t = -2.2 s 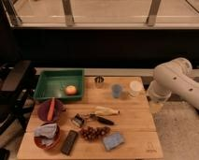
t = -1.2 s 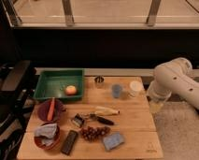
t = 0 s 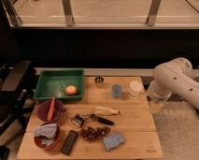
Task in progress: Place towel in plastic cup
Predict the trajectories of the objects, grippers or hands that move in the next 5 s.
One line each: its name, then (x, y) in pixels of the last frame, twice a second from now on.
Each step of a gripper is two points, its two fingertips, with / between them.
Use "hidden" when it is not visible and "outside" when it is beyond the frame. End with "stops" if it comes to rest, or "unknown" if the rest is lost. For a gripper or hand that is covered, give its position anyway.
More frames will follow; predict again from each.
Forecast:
robot's right gripper: (152, 114)/(147, 95) (152, 112)/(147, 93) (138, 116)/(134, 97) (125, 122)/(121, 103) (119, 124)/(115, 105) (117, 126)/(113, 106) (102, 134)/(99, 115) (92, 139)/(89, 118) (82, 139)/(79, 117) (75, 139)/(71, 118) (74, 141)/(69, 119)

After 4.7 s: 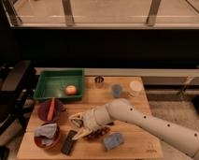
gray-blue towel: (46, 133) (46, 133) (46, 133) (46, 133) (46, 133) (46, 133) (46, 134) (45, 138) (49, 135) (58, 128) (70, 118)
robot's right gripper: (75, 139)/(71, 118) (68, 144)/(64, 122) (60, 146)/(56, 125) (58, 141)/(57, 119) (54, 141)/(52, 119) (49, 141)/(47, 120) (48, 141)/(46, 122) (46, 135)/(46, 129) (49, 131)/(49, 130) (64, 122)/(64, 120) (78, 111)/(78, 110)

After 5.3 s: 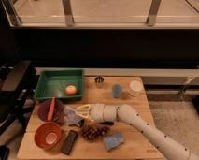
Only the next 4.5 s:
gray-blue towel: (72, 117) (76, 115) (91, 112) (104, 109) (109, 107) (114, 109) (127, 110) (126, 101) (124, 92) (117, 87)
robot's right gripper: (78, 112)/(78, 110) (81, 110)/(81, 109) (98, 106)/(98, 104) (114, 103)/(114, 102) (113, 103)/(114, 102) (120, 104)/(120, 103) (133, 104)/(134, 103) (134, 96)/(135, 95) (128, 88)/(129, 87) (120, 83)/(122, 81)

